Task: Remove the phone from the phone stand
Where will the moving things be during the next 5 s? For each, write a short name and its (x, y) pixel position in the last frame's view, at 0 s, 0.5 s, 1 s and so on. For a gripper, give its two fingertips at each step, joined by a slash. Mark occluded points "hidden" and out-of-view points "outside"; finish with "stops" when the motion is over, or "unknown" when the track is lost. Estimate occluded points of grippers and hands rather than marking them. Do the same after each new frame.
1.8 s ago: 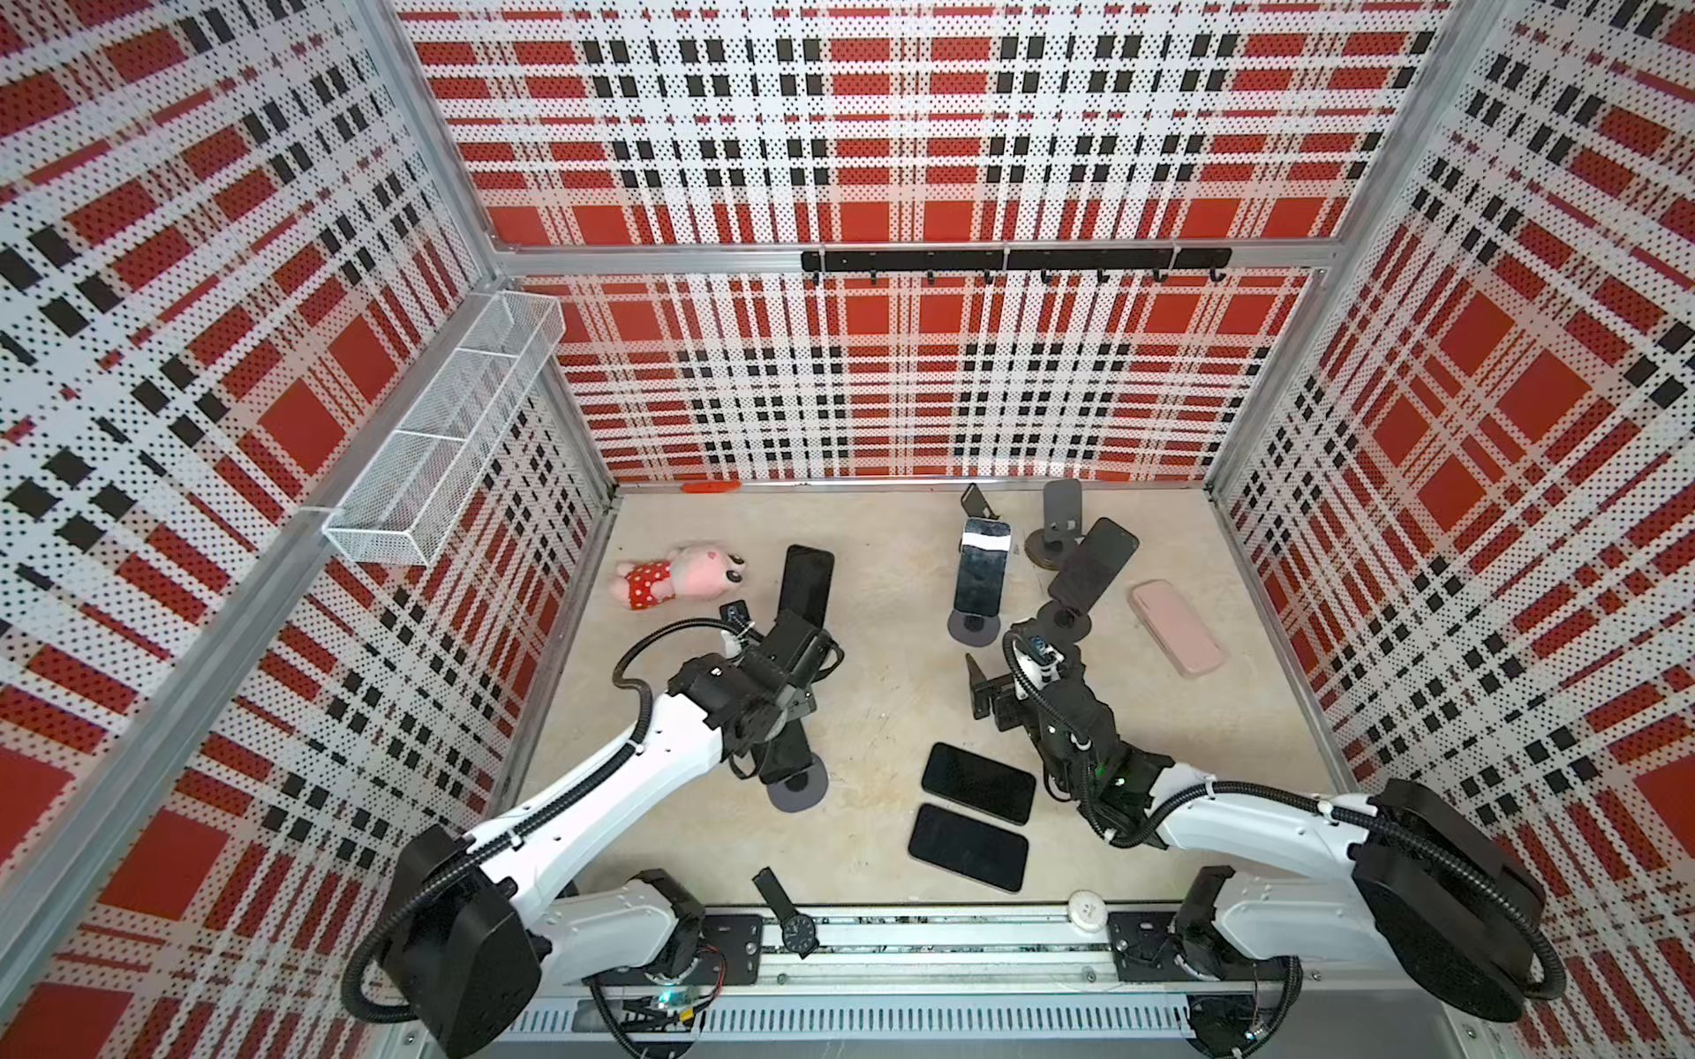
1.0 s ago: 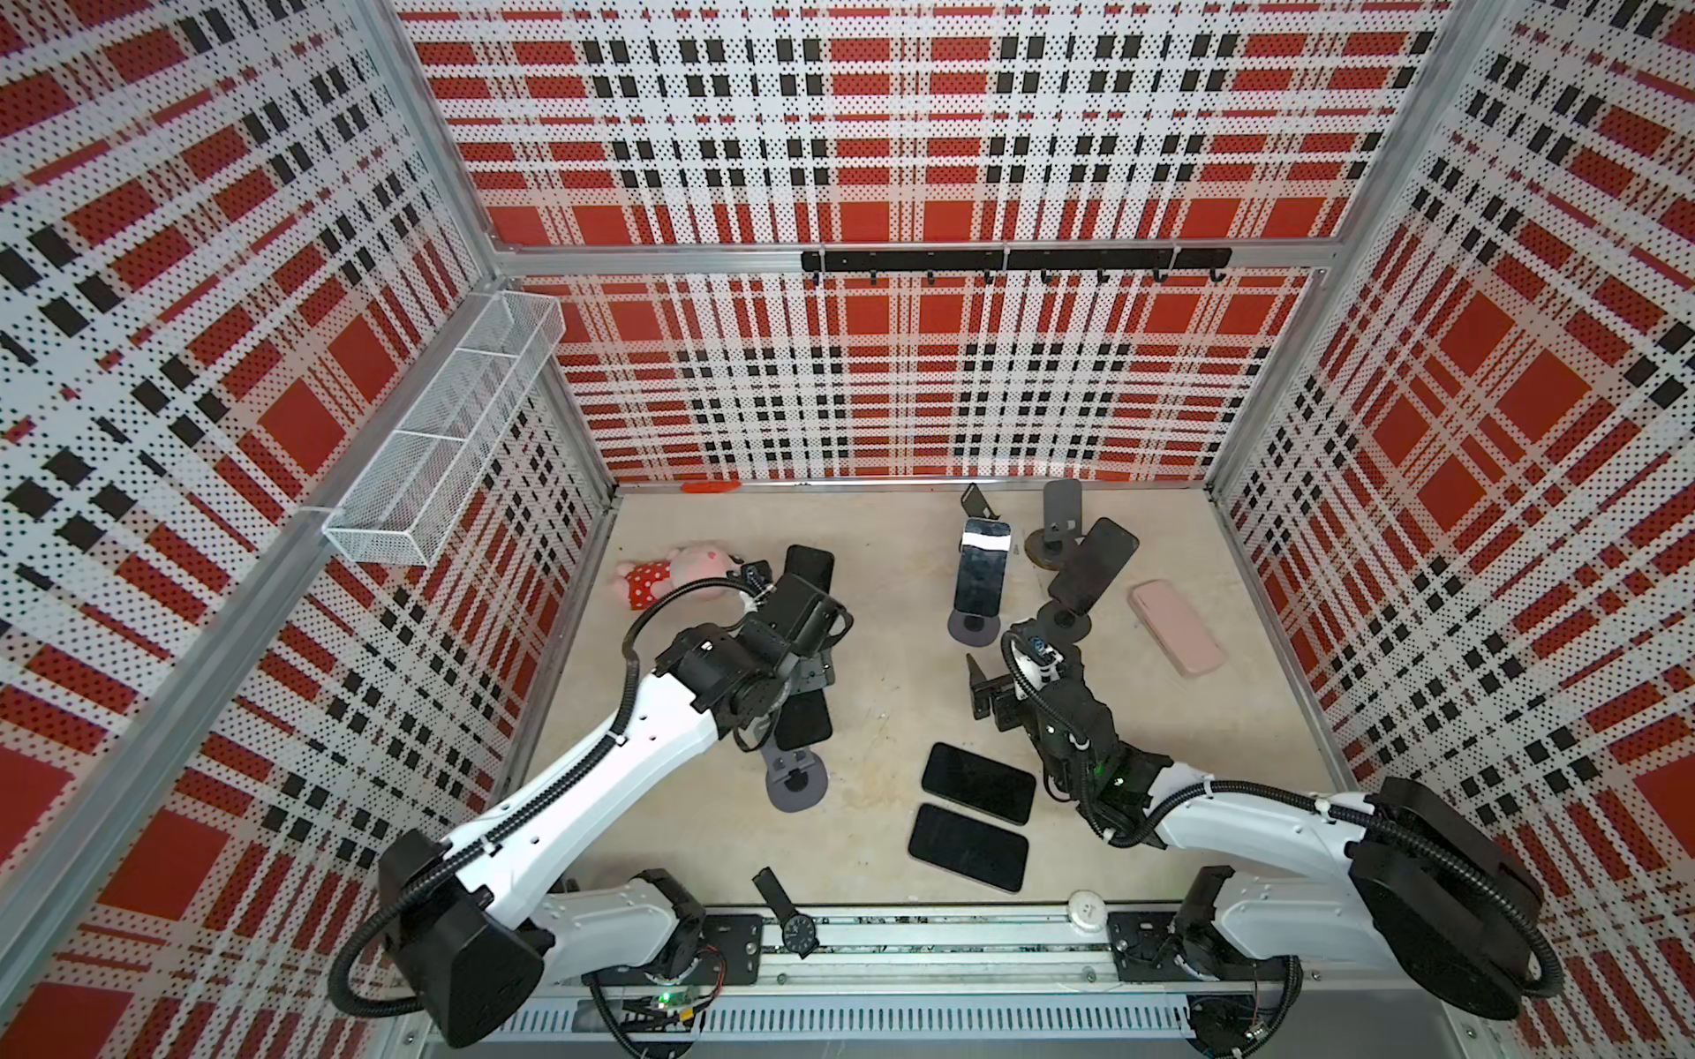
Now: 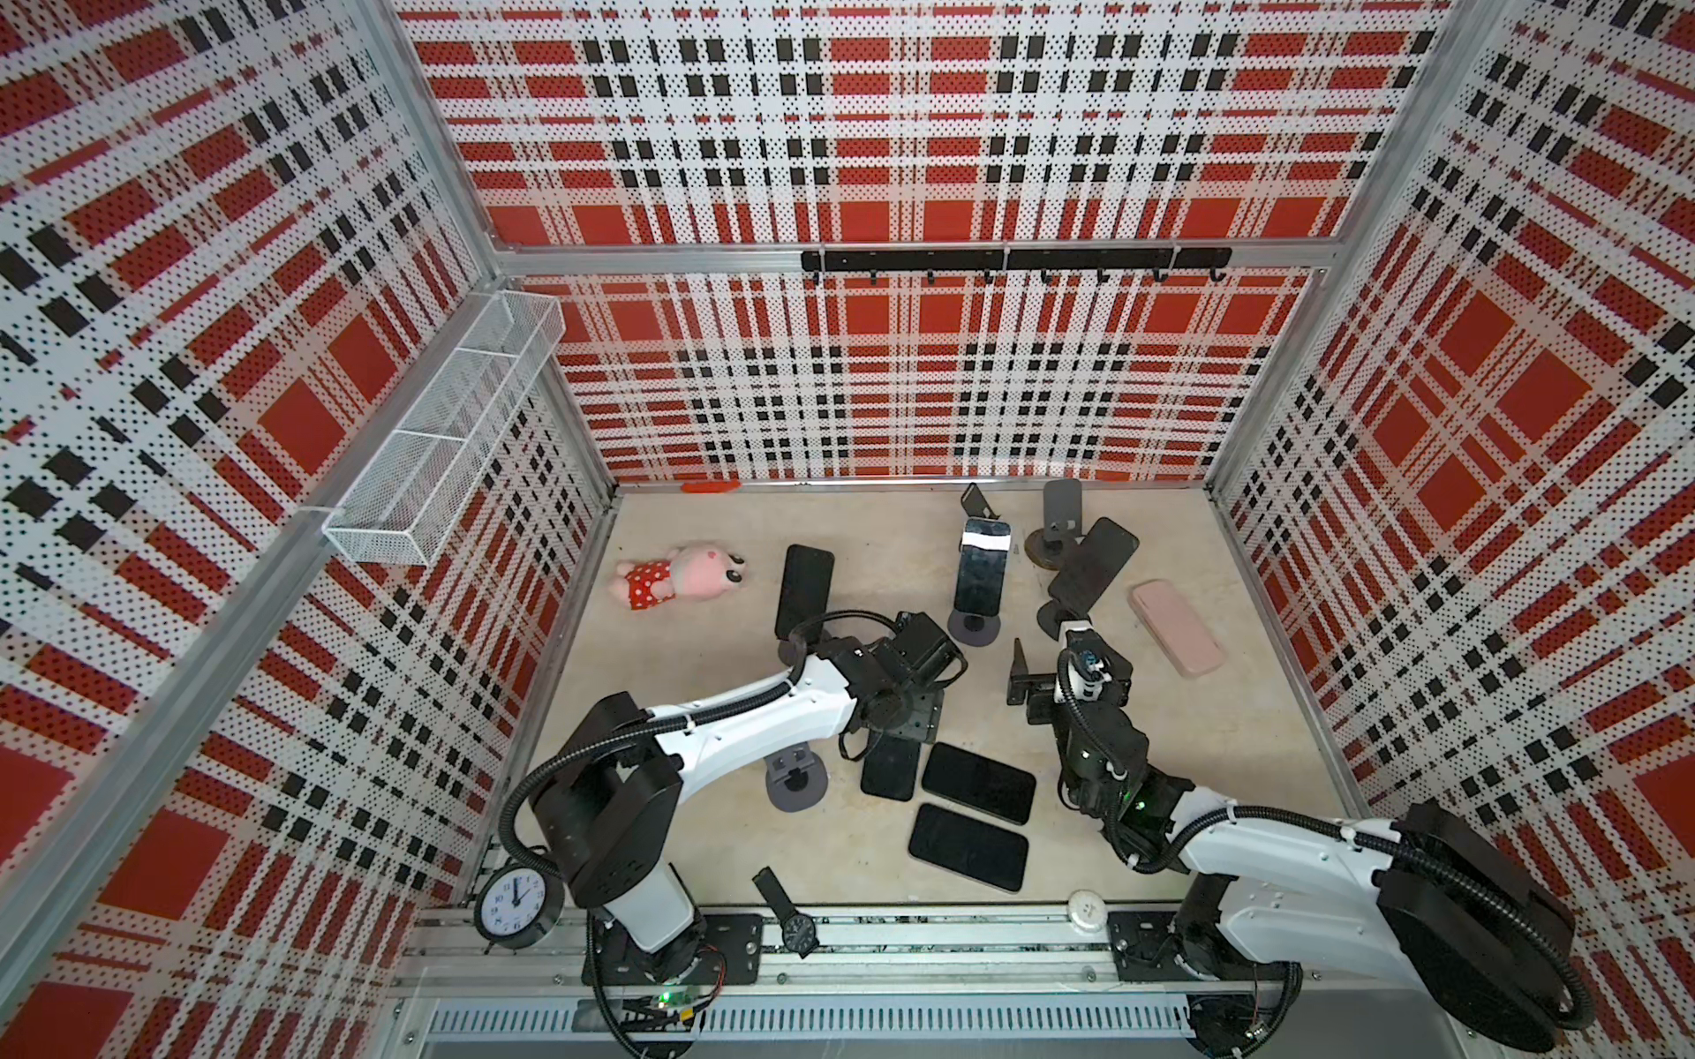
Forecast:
black smartphone: (895, 749) (889, 778) stops
robot's left gripper: (876, 708)/(928, 719) (874, 736)/(924, 748) (869, 759)/(918, 772) (880, 755)/(928, 766) (880, 754)/(929, 766) (879, 753)/(931, 766) (874, 737)/(928, 749) (809, 605)/(876, 600) (702, 613)/(761, 591) (677, 635)/(740, 614) (666, 631)/(727, 608)
robot's right gripper: (1017, 643)/(1092, 638) (1020, 641)/(1095, 638) (1020, 642)/(1094, 638) (1019, 642)/(1094, 639) (1018, 642)/(1093, 638) (1018, 642)/(1093, 639) (1017, 643)/(1092, 639) (997, 640)/(1068, 637) (986, 590)/(1056, 591) (1076, 518)/(1140, 546) (1094, 508)/(1151, 546)

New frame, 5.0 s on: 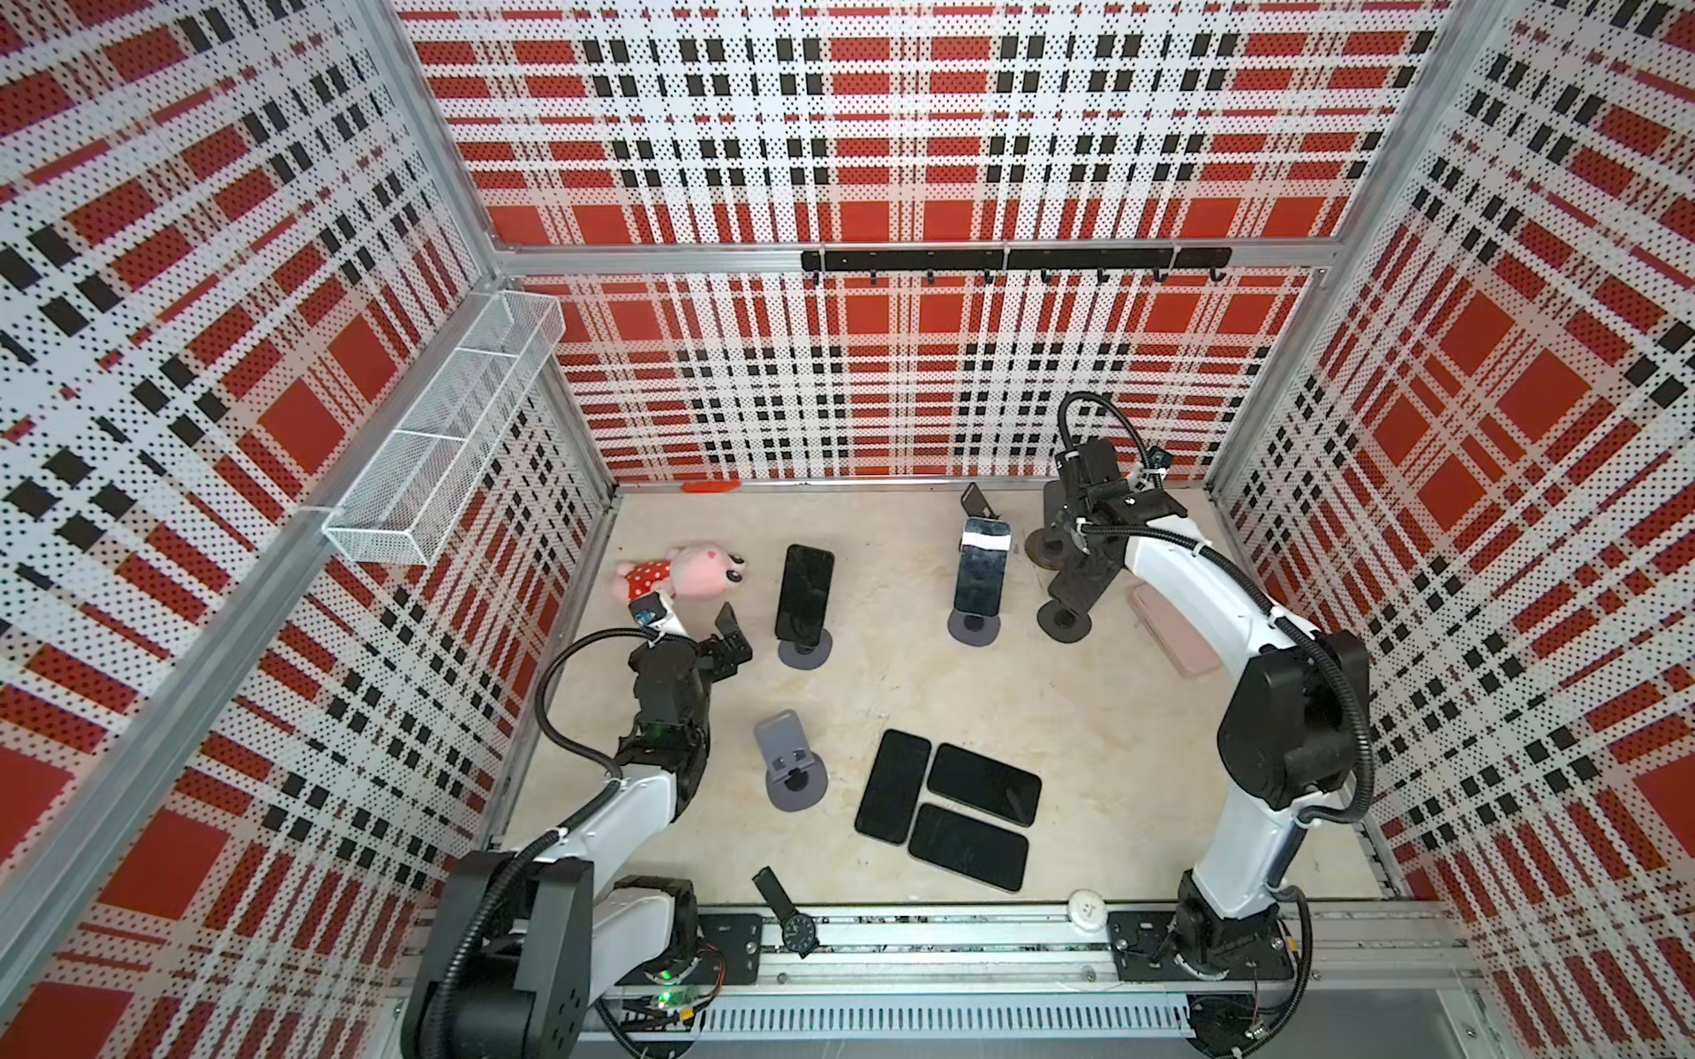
black smartphone: (1091, 564) (1091, 564) (1091, 564) (1091, 564) (1091, 564) (1091, 571) (1093, 583) (1061, 616) (1009, 665) (988, 696) (1001, 723)
robot's right gripper: (1094, 508)/(1151, 546) (1102, 504)/(1156, 541) (1101, 506)/(1155, 542) (1098, 529)/(1140, 558) (1099, 529)/(1138, 556) (1098, 530)/(1140, 554) (1098, 535)/(1145, 555) (1064, 568)/(1113, 577) (973, 634)/(1014, 616) (950, 681)/(979, 648) (959, 720)/(980, 681)

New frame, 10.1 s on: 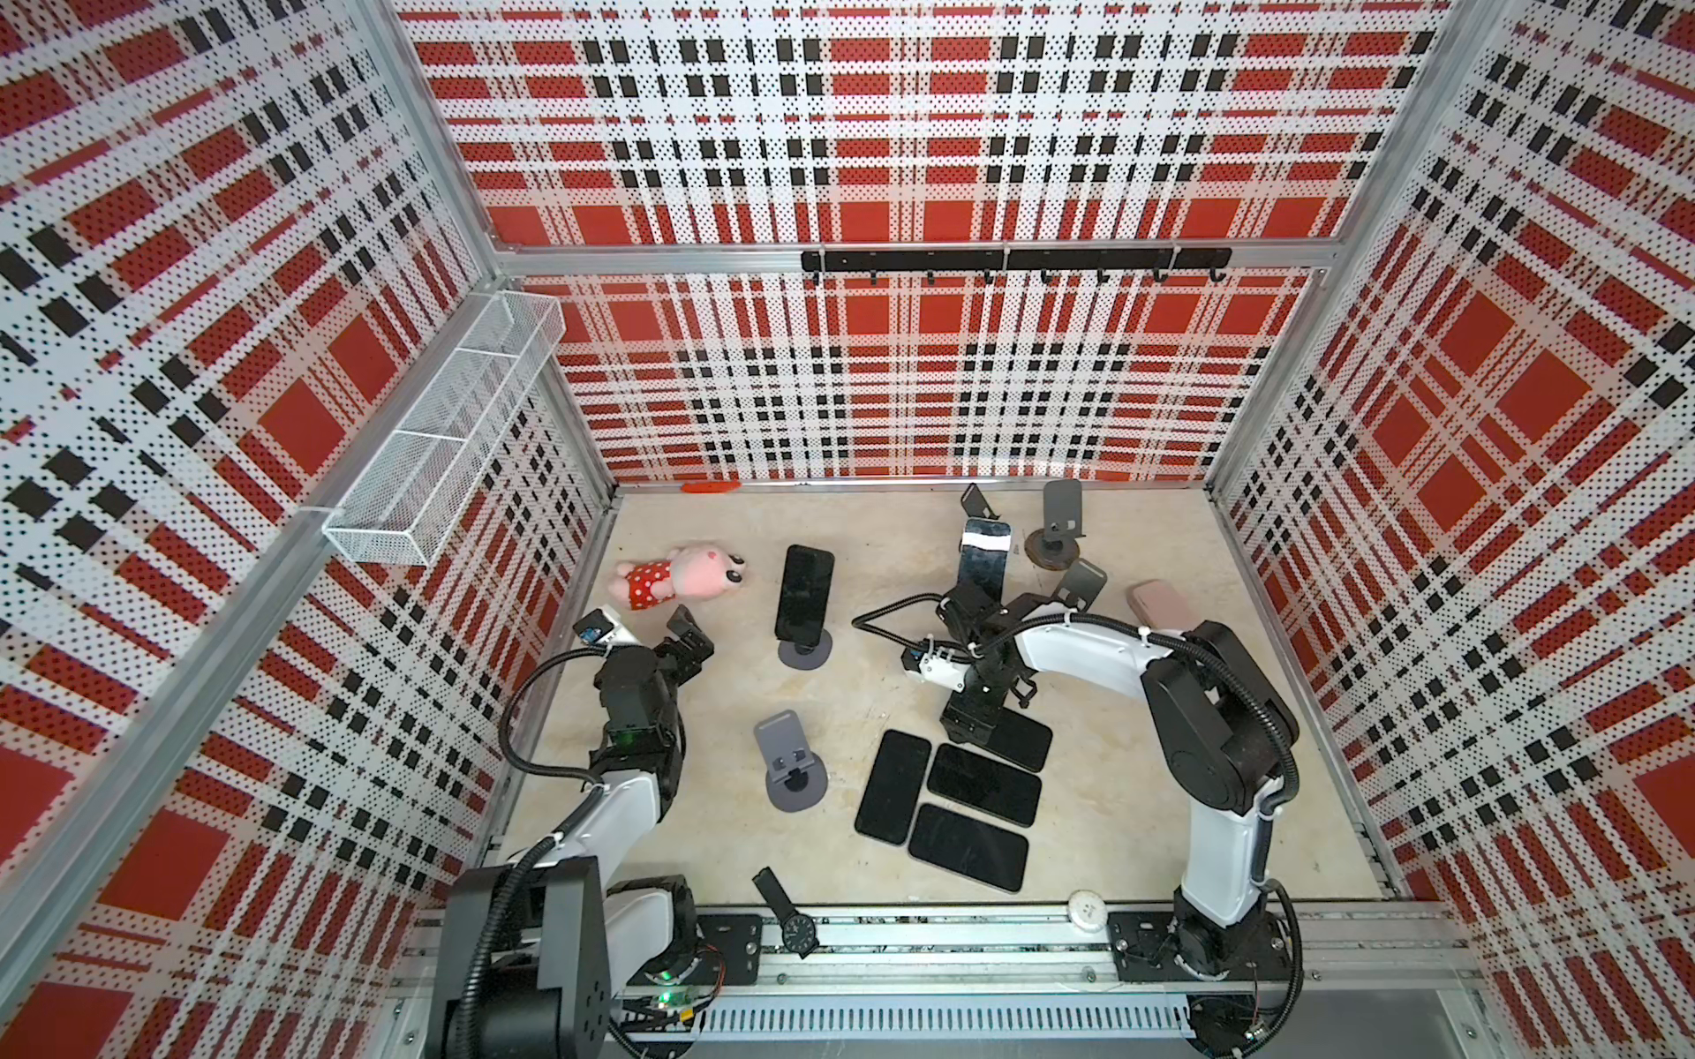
robot's left gripper: (630, 647)/(683, 610) (628, 648)/(681, 610) (630, 649)/(682, 611) (631, 639)/(685, 605) (683, 567)/(743, 546) (754, 521)/(823, 515) (781, 535)/(845, 537) (780, 551)/(841, 557) stops
robot's right gripper: (956, 742)/(973, 702) (956, 743)/(973, 701) (951, 723)/(970, 677) (983, 619)/(1037, 580) (1019, 634)/(1091, 616) (1019, 643)/(1089, 627) (1007, 640)/(1075, 621) stops

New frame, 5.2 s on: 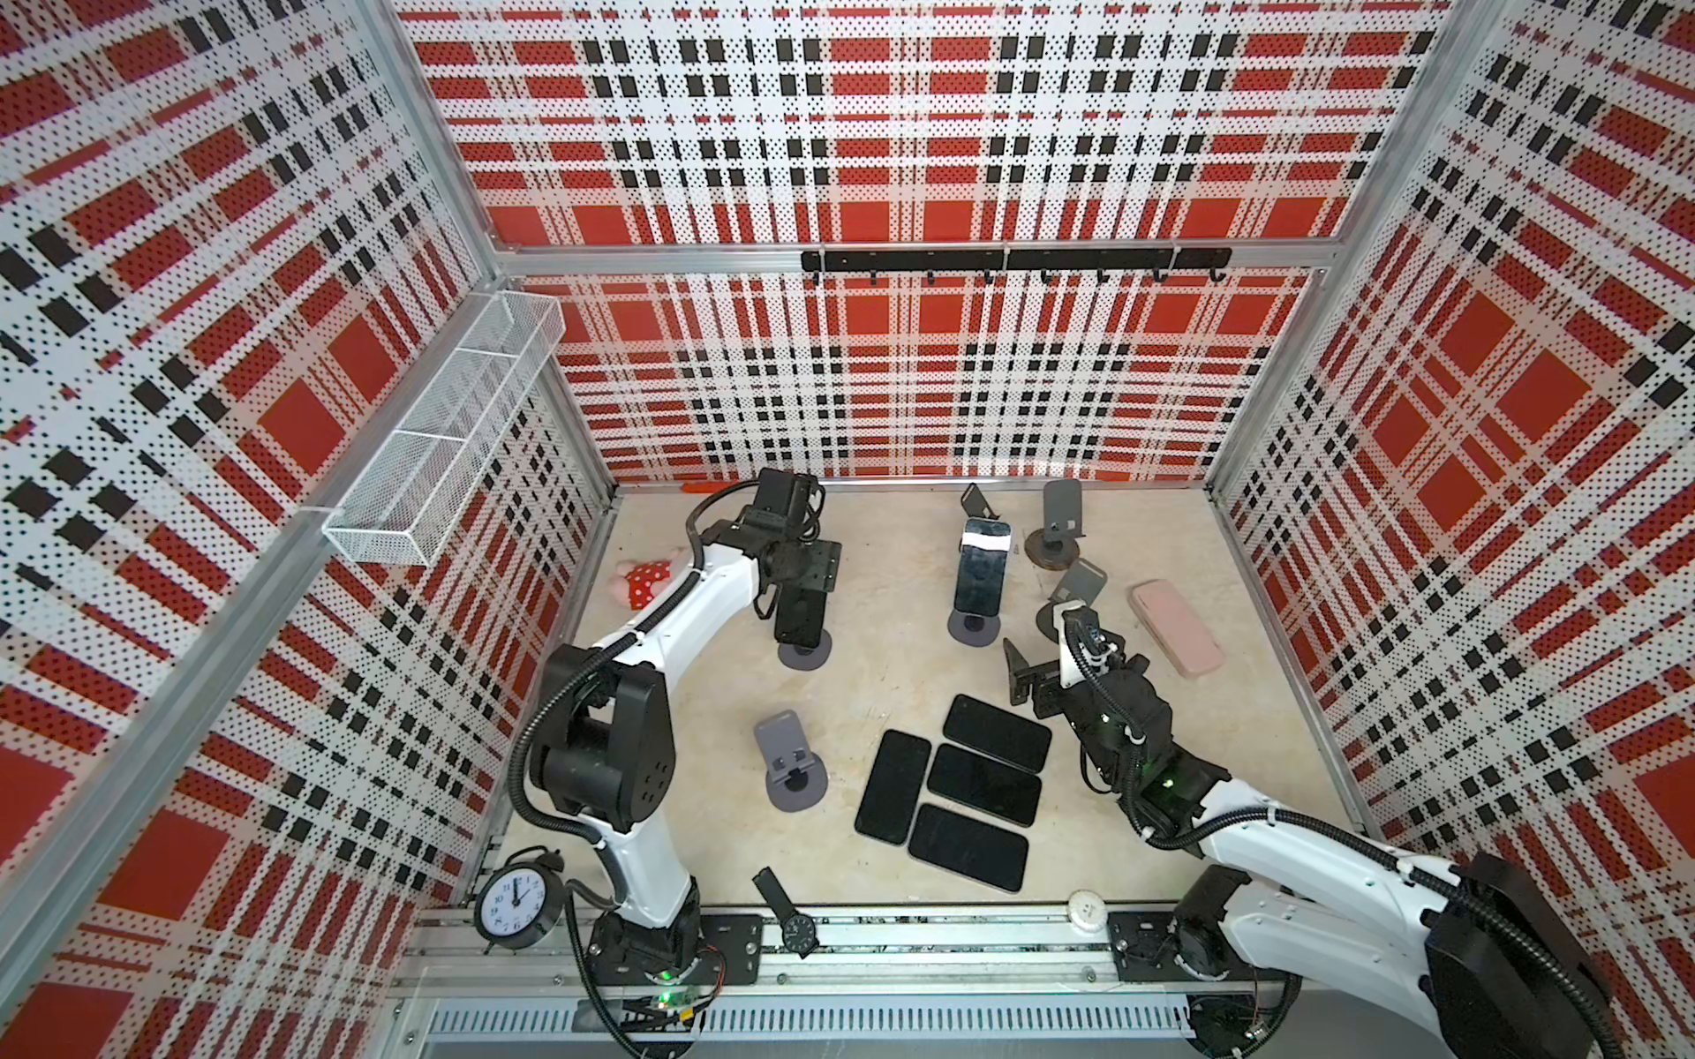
black smartphone: (802, 593) (817, 595) (866, 599) (907, 639) (914, 656) (919, 672) (919, 683) stops
robot's left gripper: (790, 561)/(836, 568) (801, 558)/(849, 567) (857, 554)/(903, 567) (903, 604)/(945, 618) (913, 618)/(954, 631) (918, 634)/(959, 644) (915, 651)/(958, 658) stops

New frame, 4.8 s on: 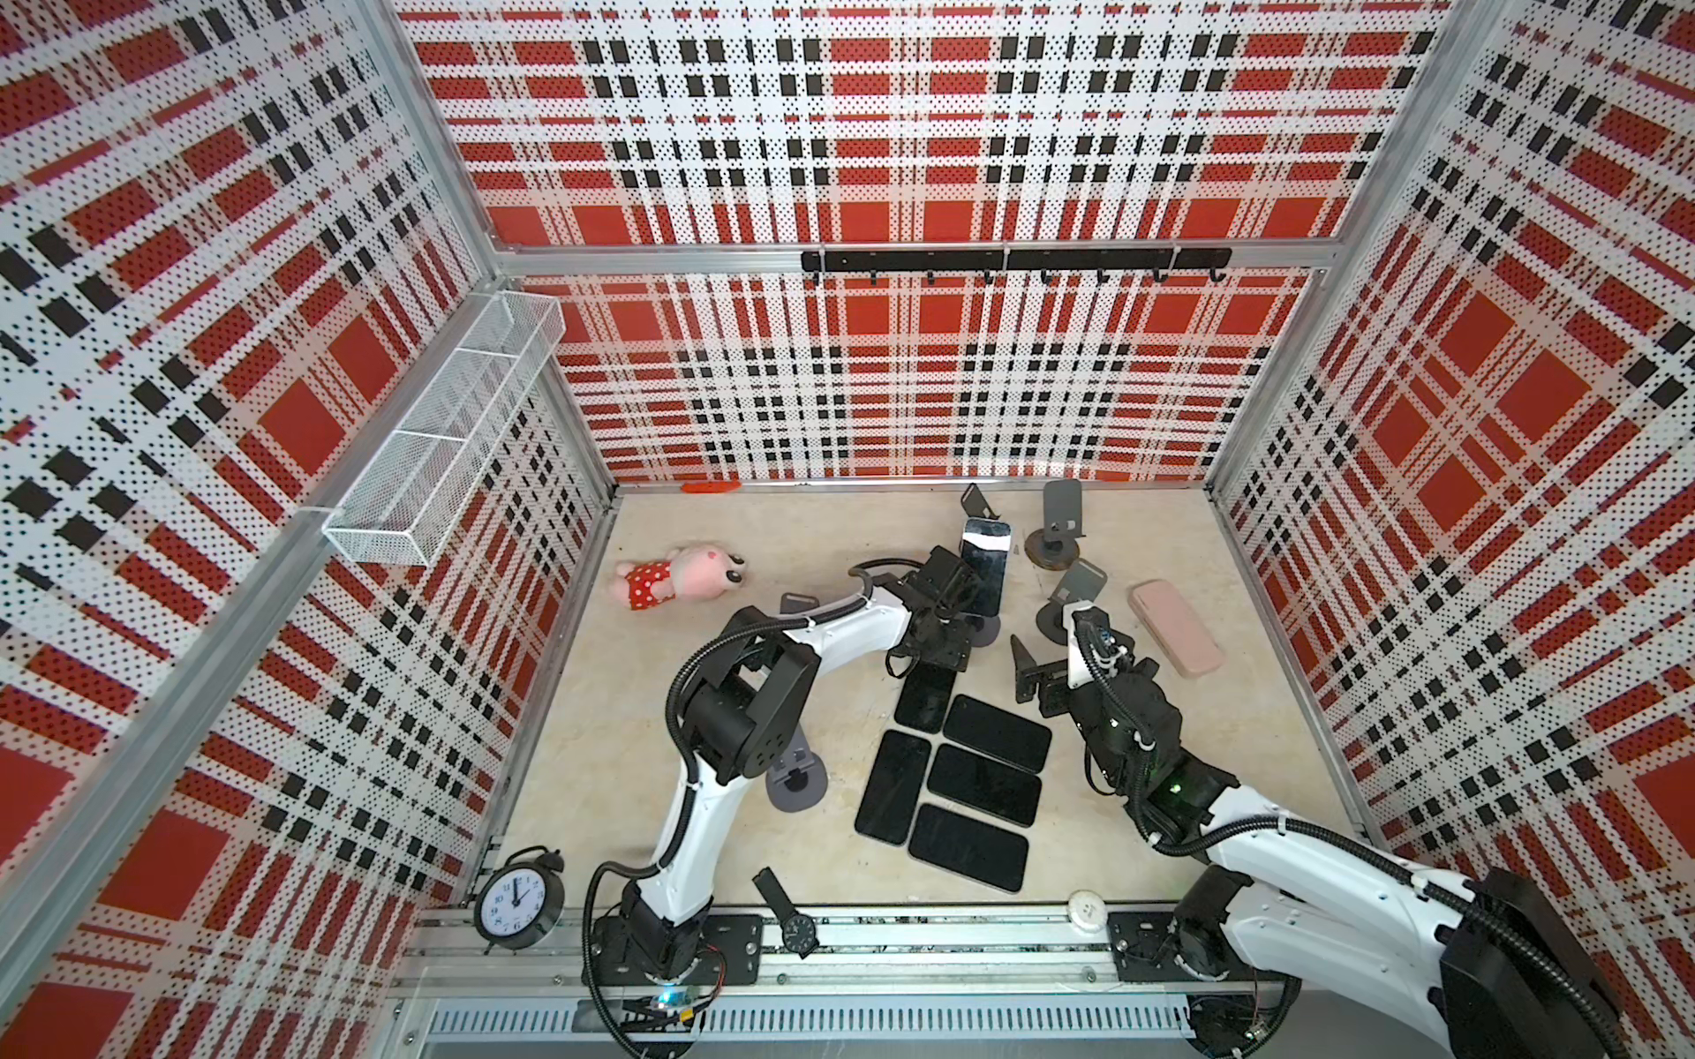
robot's left gripper: (923, 650)/(967, 658) (923, 650)/(966, 661) (923, 650)/(967, 662) (922, 650)/(967, 662) (922, 650)/(968, 662) (918, 649)/(964, 661) (895, 579)/(948, 588) (772, 576)/(838, 571) (665, 625)/(730, 600) (624, 678)/(686, 641) (621, 680)/(681, 641)
robot's right gripper: (1014, 639)/(1084, 622) (1014, 639)/(1084, 622) (1014, 639)/(1084, 622) (1013, 638)/(1083, 621) (1013, 638)/(1084, 621) (1014, 638)/(1084, 621) (1015, 639)/(1085, 623) (1000, 596)/(1071, 593) (973, 539)/(1042, 549) (968, 520)/(1032, 538) (965, 518)/(1027, 531)

